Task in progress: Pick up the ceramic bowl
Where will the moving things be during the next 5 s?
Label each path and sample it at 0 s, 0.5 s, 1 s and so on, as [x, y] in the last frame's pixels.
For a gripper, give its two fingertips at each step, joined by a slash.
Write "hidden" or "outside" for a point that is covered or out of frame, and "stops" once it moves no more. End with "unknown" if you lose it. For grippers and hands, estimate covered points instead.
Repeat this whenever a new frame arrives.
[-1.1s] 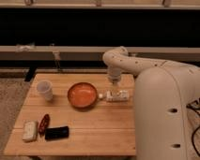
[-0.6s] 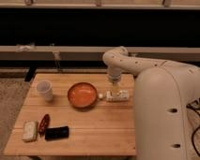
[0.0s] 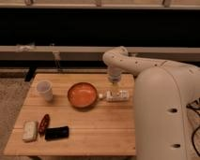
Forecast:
orange ceramic bowl: [82, 95] [82, 95] [82, 95] [82, 95] [82, 95] [82, 95] [82, 95] [82, 95] [82, 94] [86, 95] [93, 97]
robot's right gripper: [113, 97]/[110, 82] [114, 97]/[110, 82] [114, 97]/[110, 82] [114, 96]/[110, 81] [104, 91]/[101, 77] [99, 92]/[97, 78] [96, 93]/[94, 81] [95, 95]/[93, 82] [93, 96]/[92, 84] [93, 93]/[93, 88] [96, 88]/[96, 86]

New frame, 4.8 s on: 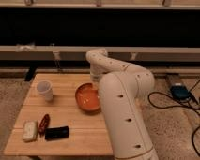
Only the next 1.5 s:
orange ceramic bowl: [90, 97] [96, 95] [94, 94] [92, 92]
robot's right gripper: [95, 90]/[95, 88] [96, 84]/[96, 82] [93, 81]/[93, 79] [89, 80]/[89, 79]

